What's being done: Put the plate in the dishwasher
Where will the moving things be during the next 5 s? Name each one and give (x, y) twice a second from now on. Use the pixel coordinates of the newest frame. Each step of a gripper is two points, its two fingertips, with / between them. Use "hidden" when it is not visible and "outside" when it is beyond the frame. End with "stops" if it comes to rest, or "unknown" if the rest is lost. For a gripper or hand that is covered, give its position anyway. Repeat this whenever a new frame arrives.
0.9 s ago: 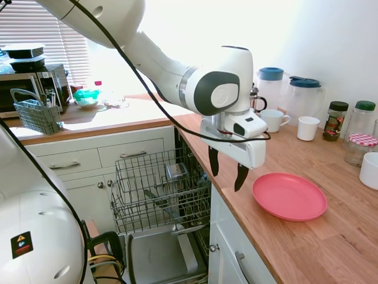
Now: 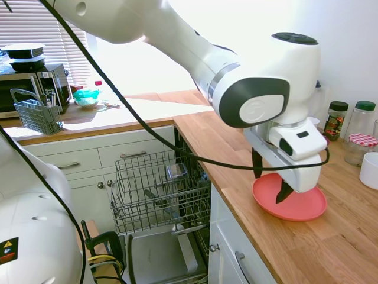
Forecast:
pink plate: (289, 196) (289, 196) (289, 196) (285, 194) (281, 191) (277, 188) (266, 148) (222, 102) (175, 120) (152, 144) (145, 163)
robot gripper: (258, 179)/(276, 203) (284, 192)/(302, 220) (288, 197)/(305, 227) (290, 202)/(300, 221) (292, 207)/(296, 215) (295, 204)/(296, 210) (289, 154)/(291, 159) (242, 94)/(245, 97) (186, 106)/(189, 107) (155, 127)/(159, 126) (146, 146)/(149, 145)

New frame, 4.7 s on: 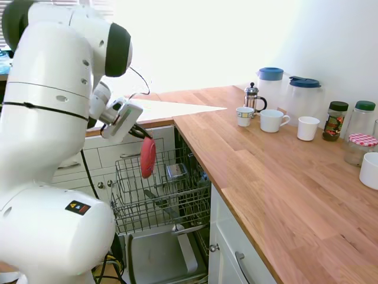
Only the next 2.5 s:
pink plate: (148, 157) (143, 168) (139, 179) (134, 183) stops
robot gripper: (148, 140)/(152, 138) (143, 151)/(147, 150) (138, 162)/(142, 161) (133, 165)/(136, 165) (130, 159)/(136, 159) (127, 154)/(138, 151)

